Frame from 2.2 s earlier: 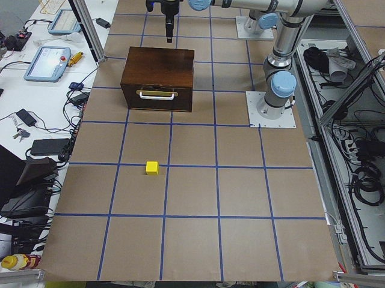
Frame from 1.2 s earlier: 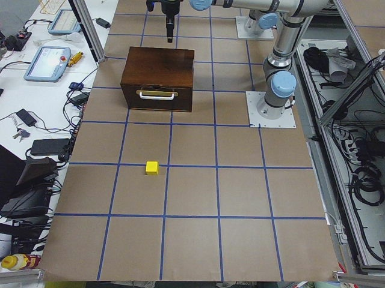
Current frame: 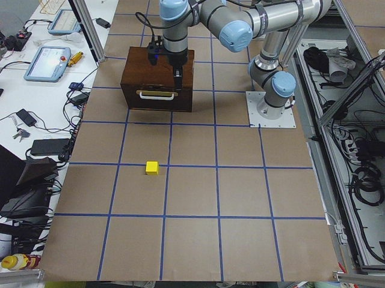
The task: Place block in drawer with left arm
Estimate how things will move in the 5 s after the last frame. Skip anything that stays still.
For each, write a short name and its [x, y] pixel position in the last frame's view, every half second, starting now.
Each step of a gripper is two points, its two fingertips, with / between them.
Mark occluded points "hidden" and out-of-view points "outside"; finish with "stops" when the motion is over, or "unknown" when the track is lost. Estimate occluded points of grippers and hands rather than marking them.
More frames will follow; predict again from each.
wooden drawer with white handle: [158, 93] [158, 93] [158, 93] [158, 93] [158, 93] [158, 93] [158, 93] [158, 94] [157, 97] [157, 101] [156, 104]
robot's left gripper: [179, 93]/[179, 76] [181, 104]/[181, 87] [169, 122]/[169, 103] [161, 134]/[161, 116] [153, 125]/[155, 107] [151, 114]/[154, 96] [153, 111]/[155, 94] [154, 114]/[156, 98] [156, 122]/[157, 105] [158, 131]/[159, 114] [160, 139]/[161, 121]

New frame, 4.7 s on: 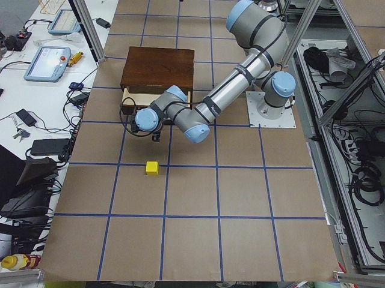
robot's left gripper: [159, 135]/[160, 118] [161, 140]/[161, 122] [161, 136]/[162, 117] [171, 119]/[172, 100] [182, 96]/[183, 78] [179, 67]/[179, 52] [175, 48]/[175, 37] [173, 45]/[174, 34] [173, 45]/[174, 34] [172, 50]/[174, 39] [171, 77]/[175, 63]

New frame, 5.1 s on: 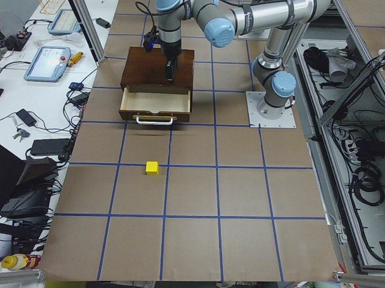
robot's left gripper: [171, 84]/[175, 70] [165, 112]/[173, 97] [151, 135]/[165, 121] [138, 150]/[157, 141] [137, 157]/[157, 152] [139, 161]/[158, 160] [143, 166]/[162, 165] [146, 166]/[164, 166] [146, 168]/[164, 168] stops

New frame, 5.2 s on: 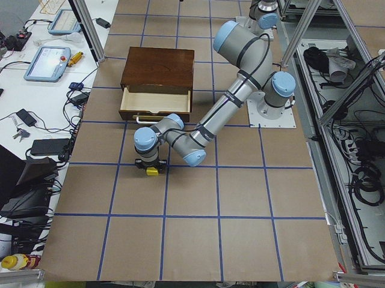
yellow block: [152, 169] [152, 169] [152, 169] [152, 169] [154, 156] [157, 141] [154, 114] [153, 102] [154, 99] [155, 102] [155, 103]
robot's left gripper: [148, 170]/[159, 170] [148, 170]/[158, 170] [148, 170]/[158, 170] [147, 170]/[158, 170] [147, 165]/[158, 165] [152, 142]/[164, 142] [149, 113]/[161, 114] [149, 100]/[160, 100] [150, 101]/[161, 101] [148, 99]/[163, 99] [152, 84]/[171, 82]

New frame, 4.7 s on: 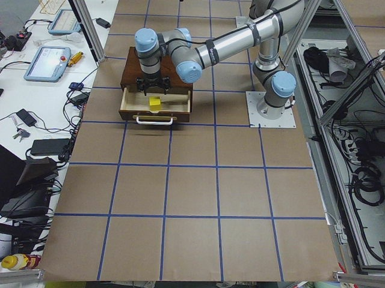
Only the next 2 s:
robot's left gripper: [147, 95]/[165, 93] [158, 77]/[177, 73] [172, 67]/[188, 59] [176, 59]/[185, 47] [179, 46]/[182, 34]

